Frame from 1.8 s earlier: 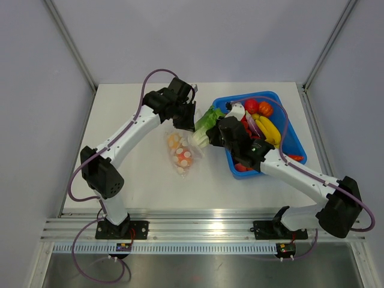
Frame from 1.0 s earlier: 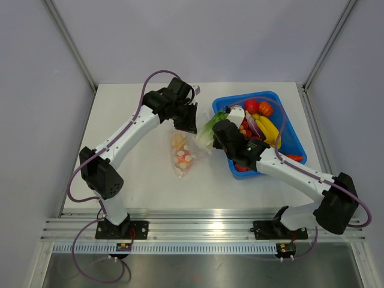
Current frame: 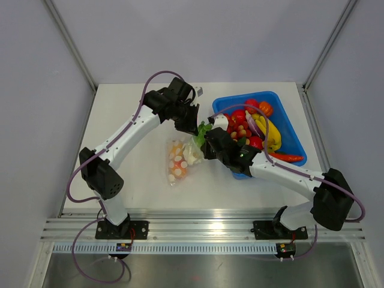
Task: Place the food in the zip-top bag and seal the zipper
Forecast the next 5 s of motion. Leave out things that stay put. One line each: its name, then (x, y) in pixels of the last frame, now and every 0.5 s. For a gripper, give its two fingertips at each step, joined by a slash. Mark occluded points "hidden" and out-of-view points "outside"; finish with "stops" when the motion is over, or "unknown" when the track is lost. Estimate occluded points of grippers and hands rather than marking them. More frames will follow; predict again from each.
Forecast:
clear zip-top bag with white dots: (184, 154) (186, 151) (189, 147) (188, 139) (186, 132) (185, 128) (185, 128) (186, 129) (183, 128) (181, 128) (175, 130)
green lettuce: (198, 144) (202, 142) (206, 145) (206, 141) (205, 133) (203, 127) (203, 125) (205, 127) (200, 128) (196, 129) (192, 133)
robot's left gripper: (198, 134)/(198, 134) (198, 134)/(198, 134) (200, 130)/(200, 130) (199, 126)/(199, 126) (194, 110)/(194, 110) (196, 111)/(196, 111) (196, 110)/(196, 110) (196, 111)/(196, 111) (197, 112)/(197, 112) (197, 113)/(197, 113) (199, 117)/(199, 117)
robot's right gripper: (204, 148)/(204, 148) (201, 153)/(215, 148) (215, 140)/(226, 139) (237, 145)/(238, 146) (226, 146)/(229, 147) (207, 137)/(212, 140) (207, 136)/(210, 138) (213, 138)/(216, 140) (207, 141)/(210, 143) (202, 134)/(204, 137) (198, 139)/(199, 141)

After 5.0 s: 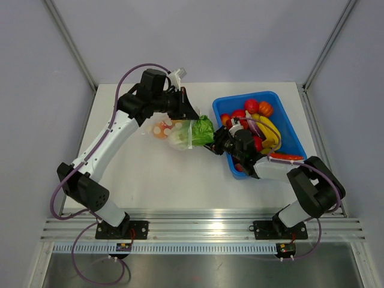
clear zip-top bag with white dots: (175, 130) (175, 130) (188, 132) (196, 137) (193, 138) (190, 134) (191, 123) (189, 124) (186, 134) (188, 137) (189, 139)
green lettuce: (192, 133) (189, 133) (192, 130) (196, 132) (194, 135) (191, 132) (192, 121) (190, 123) (188, 135) (188, 139) (189, 140)
robot's left gripper: (199, 117)/(199, 117) (200, 118)/(200, 118) (196, 120)/(196, 120) (185, 126)/(185, 126) (183, 117)/(183, 117) (179, 102)/(179, 102) (181, 117)/(181, 117) (181, 124)/(181, 124) (179, 116)/(179, 116) (188, 125)/(188, 125) (191, 124)/(191, 124)
robot's right gripper: (198, 139)/(200, 141) (191, 138)/(191, 139) (197, 135)/(197, 135) (207, 131)/(207, 131) (213, 124)/(213, 124) (214, 114)/(214, 114) (210, 126)/(210, 126) (207, 141)/(207, 141) (209, 132)/(209, 132) (210, 133)/(222, 136) (257, 124)/(272, 131)

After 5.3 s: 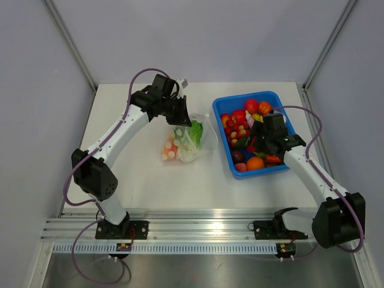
purple eggplant: (254, 126) (255, 127) (255, 127) (257, 126) (259, 117) (208, 131) (193, 140) (189, 151) (198, 146) (200, 139) (200, 138)
robot's right gripper: (245, 143)/(259, 148) (247, 123)/(256, 126) (247, 120)/(258, 121) (258, 115)/(258, 115) (266, 95)/(269, 97) (213, 114)/(216, 116) (197, 124)/(201, 125) (189, 135)/(195, 137) (198, 134)/(210, 137) (218, 126)/(231, 129) (214, 139)/(214, 139)

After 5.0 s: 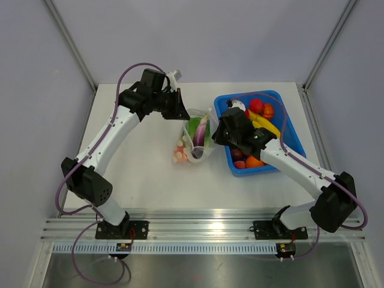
clear zip-top bag with white dots: (195, 137) (193, 118) (187, 137) (188, 135) (188, 134) (186, 140) (182, 151) (179, 150) (187, 149) (184, 145) (180, 148)
green lettuce: (196, 137) (196, 120) (190, 139) (191, 139) (191, 139) (189, 145) (185, 156) (180, 158) (189, 157) (186, 154) (182, 157)
purple eggplant: (200, 137) (190, 123) (185, 138) (184, 136) (183, 134) (181, 137) (178, 144) (179, 142) (185, 142) (184, 137) (181, 140)
robot's left gripper: (189, 117)/(189, 117) (183, 108)/(183, 108) (172, 117)/(190, 118) (167, 141)/(180, 148) (172, 145)/(185, 152) (184, 143)/(186, 144) (169, 134)/(169, 134) (175, 139)/(175, 139) (175, 138)/(175, 138) (171, 133)/(171, 133) (171, 134)/(171, 134)
robot's right gripper: (214, 137)/(214, 137) (200, 127)/(200, 127) (202, 134)/(202, 134) (201, 133)/(201, 133) (200, 133)/(200, 133) (200, 132)/(200, 132) (207, 118)/(219, 120) (212, 145)/(222, 139) (215, 146)/(224, 135) (217, 146)/(224, 134) (211, 147)/(214, 136)

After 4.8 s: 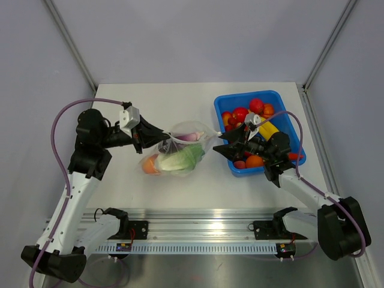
clear zip-top bag with white dots: (179, 149) (181, 147) (181, 148) (185, 146) (196, 145) (196, 149) stops
green lettuce: (181, 158) (183, 155) (183, 157) (187, 157) (202, 154) (203, 156) stops
purple eggplant: (181, 141) (182, 139) (182, 139) (186, 139) (188, 137) (185, 144) (184, 147) stops
robot's left gripper: (171, 134)/(171, 134) (171, 134)/(171, 134) (170, 134)/(170, 134) (170, 134)/(170, 134) (160, 115)/(169, 132) (198, 124)/(200, 138) (212, 131)/(212, 141) (214, 135)/(214, 143) (214, 139)/(214, 139) (214, 138)/(214, 142) (214, 139)/(214, 145)
robot's right gripper: (214, 147)/(218, 135) (209, 147)/(210, 139) (209, 142)/(210, 136) (211, 138)/(211, 138) (207, 137)/(207, 137) (205, 141)/(205, 141) (205, 143)/(205, 143) stops

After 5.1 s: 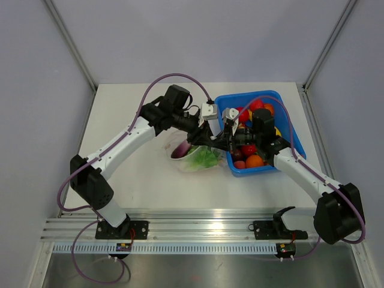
clear zip-top bag with white dots: (195, 151) (195, 151) (195, 151) (194, 151) (194, 150) (193, 149) (191, 149) (192, 147) (190, 145) (187, 140) (178, 116)
green lettuce: (202, 157) (202, 157) (201, 157) (201, 157) (201, 156) (201, 154) (199, 151) (196, 149) (195, 147) (192, 142) (182, 118)
purple eggplant: (182, 148) (182, 148) (182, 148) (182, 149) (182, 149) (182, 147) (180, 148) (179, 143) (179, 139) (176, 135) (167, 110)
robot's left gripper: (214, 139)/(214, 145) (214, 136)/(214, 142) (214, 138)/(214, 143) (214, 140)/(214, 140) (213, 140)/(213, 140) (210, 138)/(210, 138) (192, 137)/(192, 137) (171, 137)/(171, 137) (155, 134)/(155, 134) (152, 133)/(152, 133) (141, 101)/(141, 101)
robot's right gripper: (208, 144)/(208, 144) (208, 144)/(208, 144) (208, 144)/(208, 144) (207, 144)/(207, 144) (208, 143)/(208, 143) (211, 138)/(211, 138) (211, 132)/(211, 132) (212, 129)/(212, 129) (214, 128)/(214, 128) (212, 126)/(212, 126) (199, 94)/(199, 94)

